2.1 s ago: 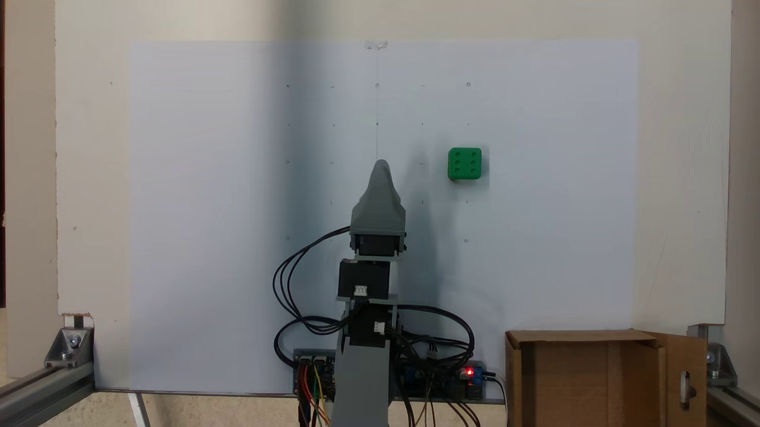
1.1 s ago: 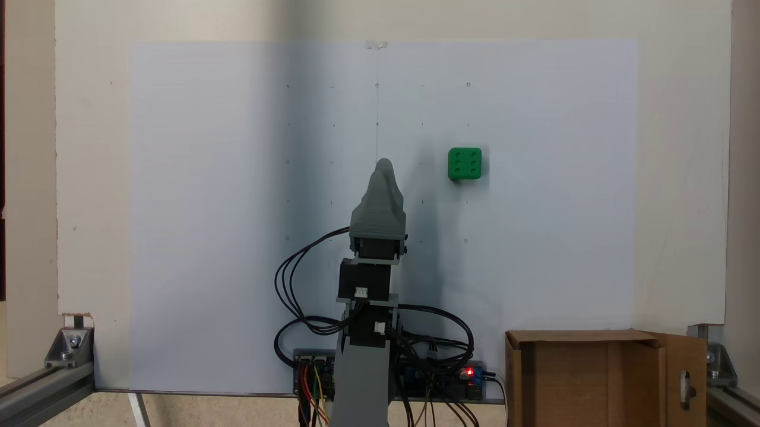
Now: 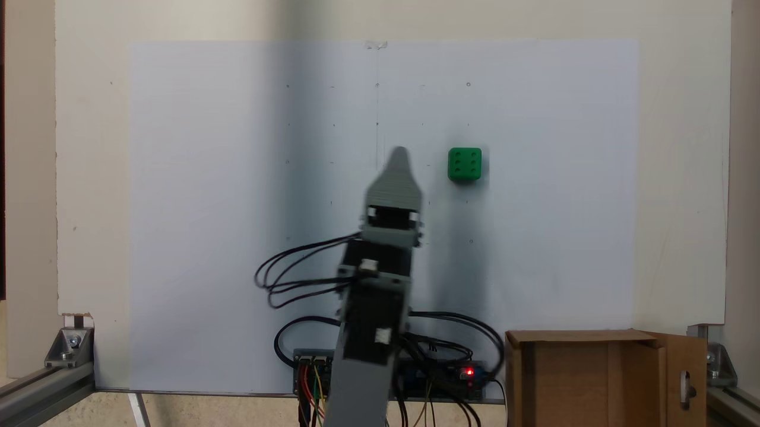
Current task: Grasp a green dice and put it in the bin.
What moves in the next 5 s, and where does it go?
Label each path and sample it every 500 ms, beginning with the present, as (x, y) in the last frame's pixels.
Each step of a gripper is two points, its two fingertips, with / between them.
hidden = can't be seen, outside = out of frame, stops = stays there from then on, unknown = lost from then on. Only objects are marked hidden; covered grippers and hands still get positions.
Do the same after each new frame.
gripper: (399, 144)/(395, 192) (422, 192)/(420, 247) (432, 172)/(431, 228) (448, 149)/(446, 204) (456, 137)/(453, 193) (474, 120)/(469, 176) (474, 121)/(469, 176) (471, 131)/(466, 183) (472, 128)/(467, 179) (465, 138)/(461, 185) (465, 134)/(461, 179)

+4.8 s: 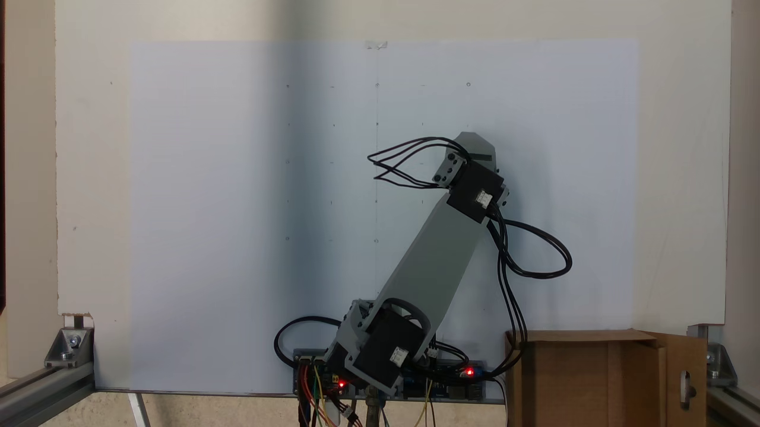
green dice: hidden hidden hidden hidden hidden hidden hidden (609, 404) (606, 402) (577, 383) (572, 385)
gripper: (466, 138)/(461, 184) (464, 129)/(460, 175) (467, 125)/(464, 167) (466, 148)/(464, 171) (462, 150)/(460, 173) (466, 152)/(462, 179) (574, 213)/(554, 234) (674, 383)/(640, 384) (650, 416)/(618, 413) (657, 414)/(612, 411) (697, 414)/(634, 400)

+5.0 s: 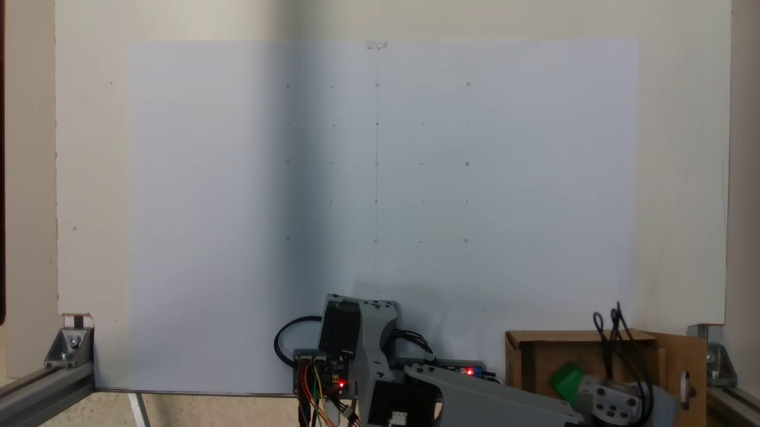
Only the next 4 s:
gripper: (697, 414)/(634, 400) (728, 290)/(656, 291) (527, 57)/(496, 103) (376, 52)/(373, 99) (387, 86)/(382, 123) (387, 119)/(383, 147) (390, 155)/(386, 177) (385, 165)/(383, 173) (368, 165)/(368, 173)

